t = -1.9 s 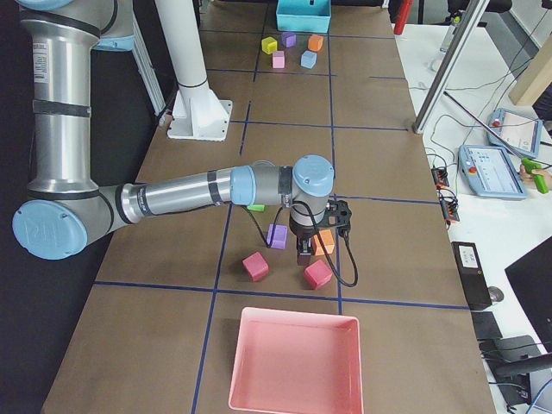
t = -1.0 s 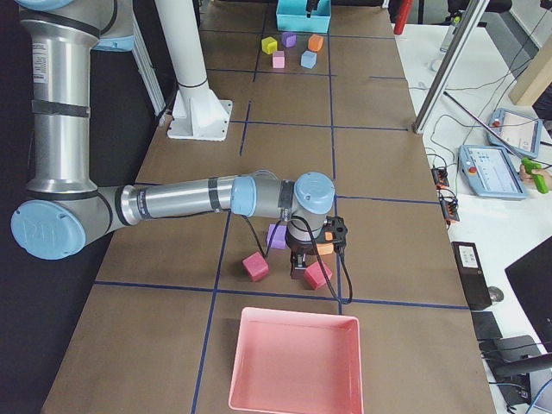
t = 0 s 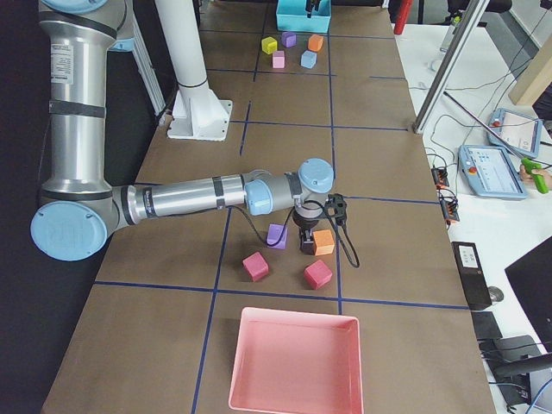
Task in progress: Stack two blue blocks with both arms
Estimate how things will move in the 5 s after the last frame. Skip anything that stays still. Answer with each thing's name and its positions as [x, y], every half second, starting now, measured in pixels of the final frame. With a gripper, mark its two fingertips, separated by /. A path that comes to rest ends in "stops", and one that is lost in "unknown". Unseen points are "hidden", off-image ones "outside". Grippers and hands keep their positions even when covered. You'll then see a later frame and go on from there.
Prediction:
light blue block: hidden [308, 207] [308, 207] [308, 207] [308, 207] [306, 176] [303, 140] [301, 118] stops
left gripper: [307, 254]/[307, 247] [308, 220]/[307, 208] [309, 216]/[307, 204] [310, 215]/[308, 203] [310, 215]/[308, 203] [307, 182]/[306, 172] [303, 144]/[304, 136] [300, 121]/[302, 114] [298, 119]/[301, 113] [299, 122]/[301, 116] [301, 127]/[301, 120]
right gripper: [309, 17]/[316, 12] [310, 17]/[316, 12] [310, 17]/[317, 12] [310, 17]/[317, 12] [310, 16]/[317, 11] [310, 16]/[317, 11] [310, 16]/[317, 11] [310, 17]/[317, 12] [310, 19]/[317, 14] [308, 33]/[315, 29] [305, 50]/[312, 46]

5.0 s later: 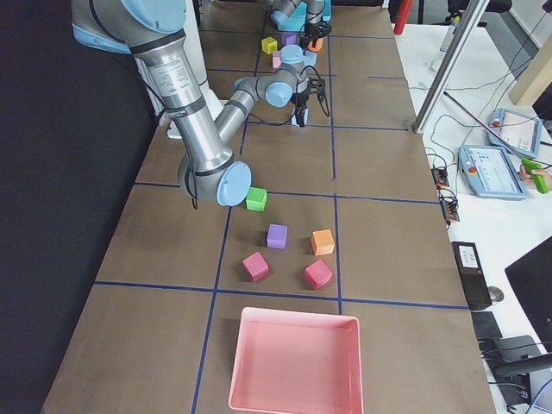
light blue block: [309, 59] [309, 59] [309, 59] [309, 62] [309, 71] [310, 78] hidden hidden hidden hidden [304, 103]
left gripper: [301, 127]/[301, 120] [300, 129]/[300, 122] [299, 131]/[299, 124] [299, 135]/[299, 128] [300, 145]/[299, 139] [301, 154]/[300, 148] [302, 159]/[300, 153] [303, 165]/[301, 159] stops
right gripper: [305, 50]/[312, 46] [306, 54]/[312, 50] [306, 59]/[312, 54] [306, 64]/[311, 59] [307, 74]/[311, 68] [306, 83]/[311, 77] [304, 93]/[308, 88] [301, 103]/[306, 98] stops

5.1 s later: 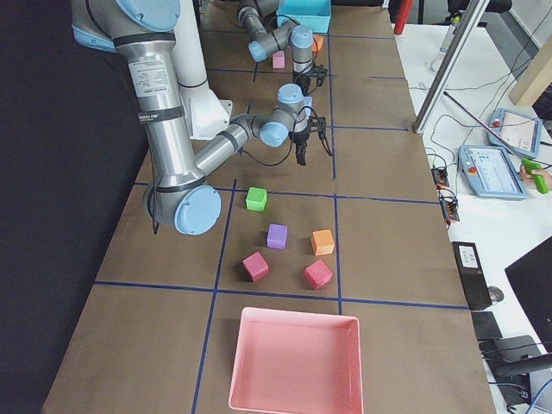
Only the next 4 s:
left gripper: [303, 166]/[301, 160] [313, 183]/[312, 176] [324, 200]/[324, 193] [323, 229]/[322, 222] [319, 258]/[318, 251] [315, 265]/[314, 258] stops
right gripper: [300, 103]/[304, 98] [306, 76]/[312, 69] [311, 48]/[319, 40] outside outside outside outside outside outside

